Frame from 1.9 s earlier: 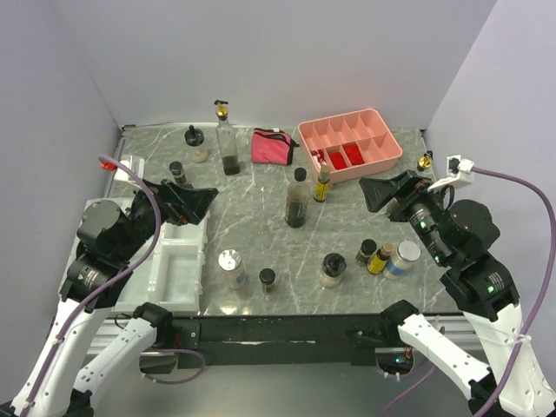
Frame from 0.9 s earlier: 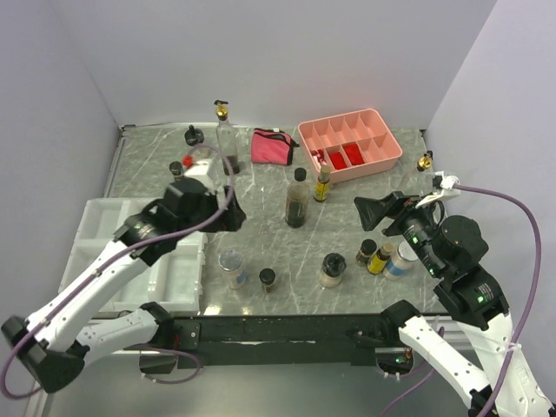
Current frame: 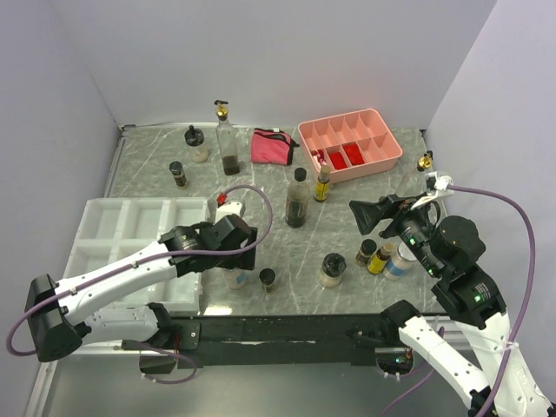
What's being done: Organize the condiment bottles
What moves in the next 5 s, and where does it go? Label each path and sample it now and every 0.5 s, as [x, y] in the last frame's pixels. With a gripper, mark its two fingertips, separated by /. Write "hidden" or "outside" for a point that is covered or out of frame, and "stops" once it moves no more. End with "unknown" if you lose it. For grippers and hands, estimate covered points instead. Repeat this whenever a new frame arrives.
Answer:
silver-lid jar with blue label: [232, 268] [231, 263] [215, 223] [164, 195] [115, 208] hidden hidden hidden hidden [86, 254] [86, 254]
robot's left gripper: [220, 255]/[251, 259] [219, 261]/[239, 262] [201, 221]/[221, 212] [155, 194]/[168, 176] [94, 218]/[96, 195] [79, 253]/[78, 231] [84, 265]/[83, 245] [82, 266]/[82, 234] [78, 220]/[89, 186] [170, 187]/[192, 174] [229, 215]/[254, 221]
robot's right gripper: [351, 201]/[379, 197] [350, 201]/[378, 198] [349, 201]/[377, 198] [347, 201]/[375, 198] [345, 202]/[373, 199] [343, 204]/[371, 200] [342, 204]/[369, 200] [341, 205]/[368, 201] [344, 203]/[370, 205] [365, 212]/[392, 229] [398, 224]/[419, 250]

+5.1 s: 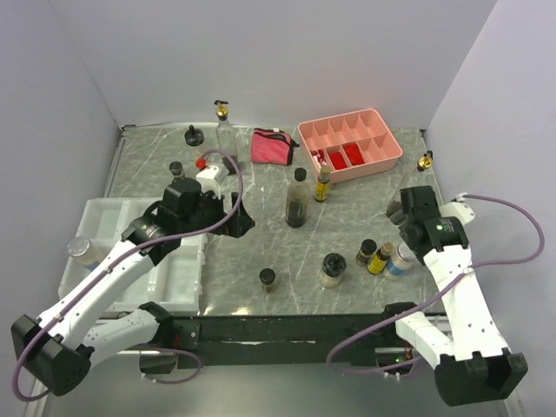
silver-lid jar with blue label: [401, 260] [401, 260] [401, 260] [412, 241] [387, 201] [319, 217] [279, 230] [261, 239] stops
robot's left gripper: [228, 216]/[253, 222] [216, 210]/[243, 217] [213, 209]/[241, 215] [202, 203]/[231, 208] [197, 202]/[227, 204] [188, 201]/[217, 205] [165, 202]/[194, 202] [162, 201]/[192, 200] [173, 201]/[204, 196] [232, 215]/[262, 217] [246, 223]/[273, 228]
robot's right gripper: [404, 225]/[424, 252] [405, 232]/[424, 260] [404, 242]/[417, 262] [417, 227]/[429, 247] [389, 188]/[408, 201] [310, 215]/[332, 213] [266, 223]/[286, 218] [253, 232]/[272, 225] [249, 223]/[277, 214] [298, 223]/[326, 215] [311, 223]/[339, 216]

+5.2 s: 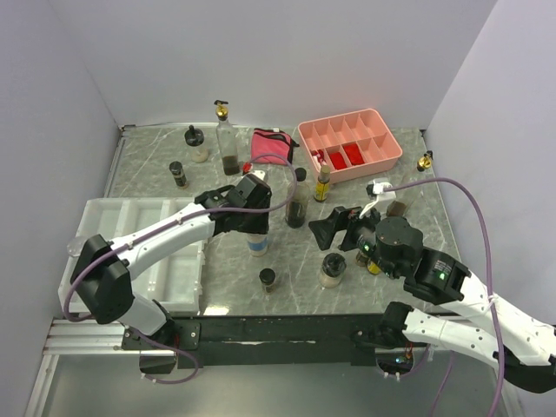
silver-lid jar with blue label: [257, 237] [223, 221] [160, 213] [112, 242] [103, 254] hidden hidden hidden hidden [81, 281] [81, 281]
robot's left gripper: [251, 226]/[265, 228] [225, 207]/[245, 201] [135, 218]/[144, 198] [102, 250]/[105, 227] [84, 263]/[86, 240] [81, 277]/[80, 254] [79, 283]/[76, 262] [83, 291]/[79, 258] [69, 253]/[73, 216] [153, 214]/[175, 195] [230, 229]/[259, 232]
robot's right gripper: [311, 222]/[340, 216] [311, 223]/[339, 217] [310, 224]/[339, 219] [307, 226]/[336, 220] [307, 227]/[337, 221] [310, 228]/[339, 223] [313, 229]/[343, 223] [314, 229]/[344, 223] [311, 230]/[341, 224] [312, 232]/[342, 229] [319, 232]/[349, 230]

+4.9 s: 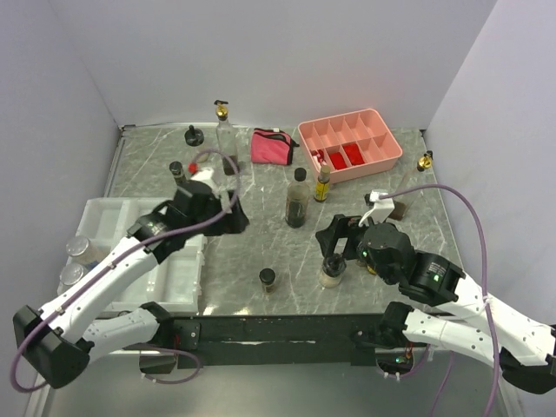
small black-capped spice jar: [268, 280] [268, 280] [268, 280] [264, 278] [243, 258] [170, 183] [114, 194] [106, 198] hidden hidden hidden
robot's left gripper: [217, 222]/[246, 221] [263, 252]/[291, 265] [266, 263]/[290, 276] [260, 270]/[279, 280] [241, 256]/[255, 259] [158, 173]/[170, 164] [101, 193]/[107, 181] [95, 198]/[102, 188] [99, 202]/[108, 193] [99, 211]/[117, 194] [123, 177]/[149, 160]
robot's right gripper: [318, 233]/[348, 230] [321, 232]/[351, 229] [324, 230]/[354, 228] [326, 230]/[355, 228] [328, 230]/[357, 228] [331, 231]/[360, 229] [338, 232]/[367, 230] [335, 233]/[364, 230] [335, 232]/[364, 229] [339, 232]/[368, 229] [346, 234]/[374, 231]

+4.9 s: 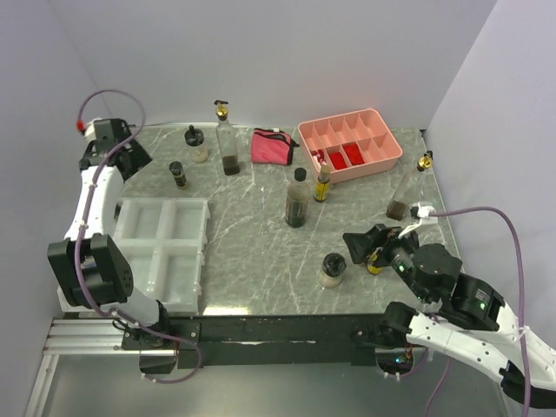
small black-capped spice jar: [178, 174] [178, 174] [178, 174] [177, 175] [173, 180] [141, 173] [105, 204] [106, 208] [107, 212] [108, 215] hidden
robot's left gripper: [115, 182]/[141, 164] [146, 158]/[174, 145] [161, 170]/[183, 161] [165, 170]/[183, 164] [165, 172]/[177, 168] [133, 169]/[143, 159] [87, 202]/[94, 189] [90, 206]/[97, 194] [97, 206]/[106, 195] [97, 212]/[110, 196] [94, 204]/[116, 180]
robot's right gripper: [344, 234]/[372, 231] [347, 239]/[374, 235] [350, 239]/[377, 234] stops

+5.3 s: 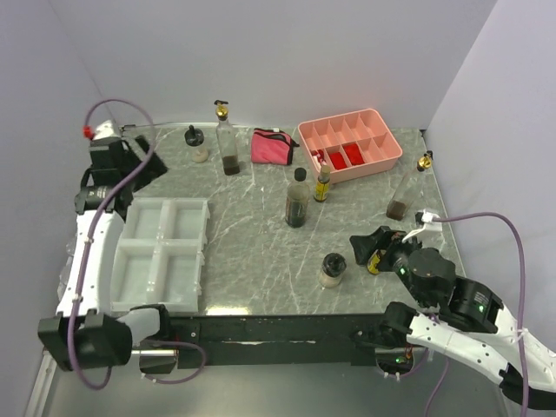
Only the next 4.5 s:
small black-capped spice jar: [366, 252] [366, 252] [366, 252] [366, 252] [366, 252] [363, 248] [358, 240] [350, 236] stops
robot's left gripper: [134, 179]/[162, 163] [188, 192]/[215, 188] [193, 196]/[219, 196] [198, 197]/[223, 197] [201, 198]/[225, 198] [200, 197]/[224, 198] [199, 196]/[223, 197] [191, 193]/[217, 193] stops
robot's right gripper: [352, 237]/[380, 239] [354, 228]/[385, 232] [351, 230]/[375, 231] [354, 233]/[379, 235] [355, 240]/[378, 242] [359, 242]/[372, 244] [355, 229]/[367, 231] [341, 218]/[358, 219] [337, 223]/[362, 224] [340, 225]/[362, 226]

